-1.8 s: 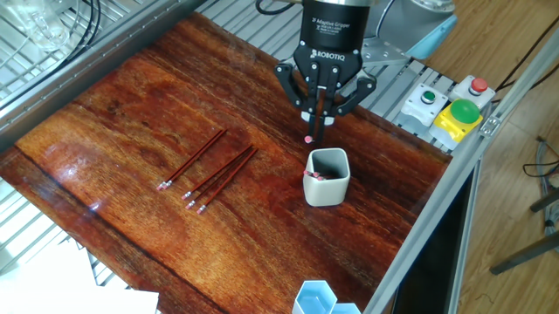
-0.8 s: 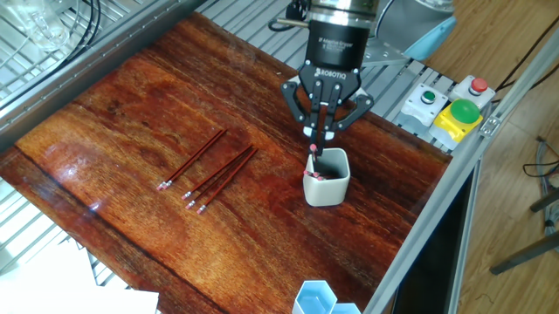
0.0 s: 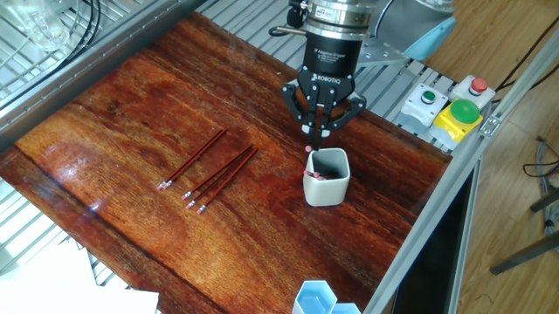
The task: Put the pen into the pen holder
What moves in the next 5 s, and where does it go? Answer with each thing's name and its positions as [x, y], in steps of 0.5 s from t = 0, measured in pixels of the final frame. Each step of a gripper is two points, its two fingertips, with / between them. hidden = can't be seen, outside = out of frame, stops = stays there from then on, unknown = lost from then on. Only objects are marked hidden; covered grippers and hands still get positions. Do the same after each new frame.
red pencil with pink eraser: [314, 152] [314, 154] [315, 156] [316, 158] [317, 161] [317, 165] [316, 167] [316, 167] [317, 168] stops
gripper: [316, 144]/[315, 144] [317, 143]/[317, 143] [319, 148]/[318, 148] [318, 152]/[317, 152] [319, 157]/[318, 157] [317, 163]/[317, 163] [315, 167]/[315, 167] [315, 168]/[315, 168] [322, 168]/[312, 166] [329, 166]/[309, 162] [330, 165]/[310, 161]

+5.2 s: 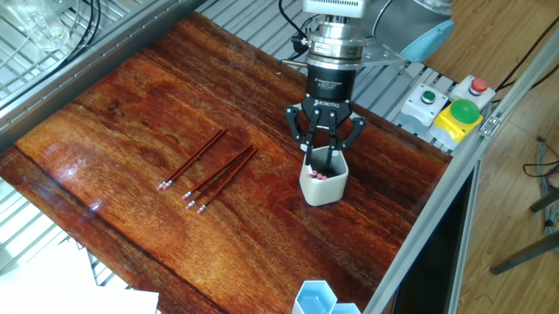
gripper: [330, 164]/[310, 161] [325, 158]/[309, 154] [310, 123]/[295, 118] [289, 101]/[277, 95] [259, 135]/[248, 130] [252, 143]/[242, 139] [249, 147]/[240, 142] [245, 151]/[237, 147] [244, 153]/[237, 149] [246, 151]/[240, 147] [249, 150]/[242, 146]

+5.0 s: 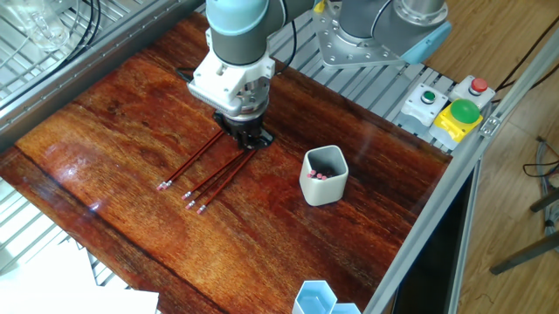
gripper: [249, 150]/[242, 146] [243, 155]/[236, 151] [242, 148]/[235, 144] [254, 127]/[245, 122] [259, 124]/[251, 119] [257, 129]/[247, 123] [245, 148]/[235, 142] [245, 156]/[235, 149] [233, 165]/[224, 159] [226, 177]/[217, 170] [230, 180]/[221, 174]

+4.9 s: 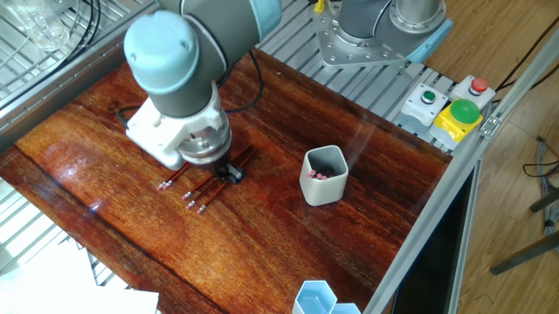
red pencil with pink eraser: [228, 181] [228, 181] [228, 181] [228, 181] [228, 181] [228, 181] [228, 181] [228, 181] [227, 181] [231, 178] [244, 167]
gripper: [226, 180]/[217, 173] [233, 181]/[225, 175] [240, 176]/[232, 171] [241, 175]/[231, 168] [235, 185]/[224, 178] [231, 186]/[221, 179] [229, 187]/[219, 181] [229, 190]/[219, 184] [223, 189]/[222, 188] [226, 187]/[226, 187] [244, 170]/[243, 169]

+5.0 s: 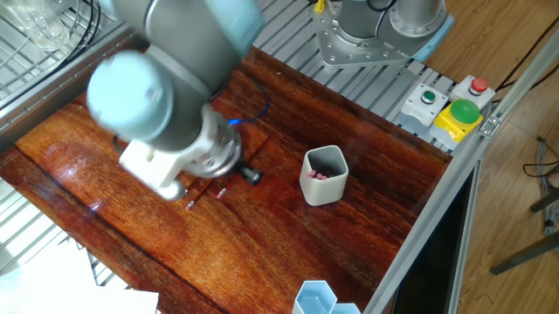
red pencil with pink eraser: [244, 167] [242, 176] [241, 185] [239, 189] [237, 191] [234, 194] [230, 197] [242, 182] [243, 178] [244, 175] [259, 156]
gripper: [243, 170]/[243, 169] [245, 173]/[245, 173] [238, 191]/[237, 191] [250, 172]/[249, 172] [245, 176]/[245, 176] [232, 198]/[232, 198] [226, 204]/[226, 203] [239, 189]/[238, 188] [244, 175]/[244, 175] [229, 194]/[228, 194] [254, 162]/[254, 162]

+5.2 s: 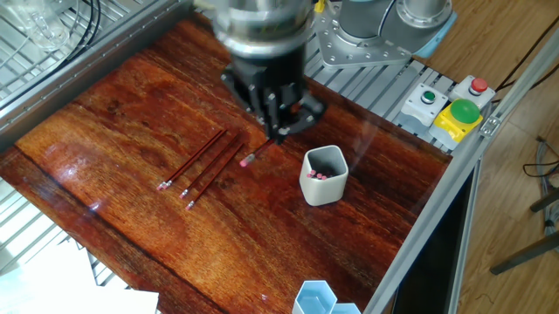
red pencil with pink eraser: [273, 140] [271, 152] [270, 161] [271, 165] [271, 169] [271, 158] [273, 154] [281, 159] [290, 163] [300, 154] [315, 154]
gripper: [280, 135]/[279, 135] [277, 147]/[276, 147] [276, 156]/[276, 156] [276, 162]/[276, 161] [274, 168]/[273, 168] [274, 155]/[273, 155] [276, 152]/[276, 152] [287, 160]/[287, 160] [296, 160]/[295, 159] [305, 151]/[305, 151] [318, 152]/[317, 152]

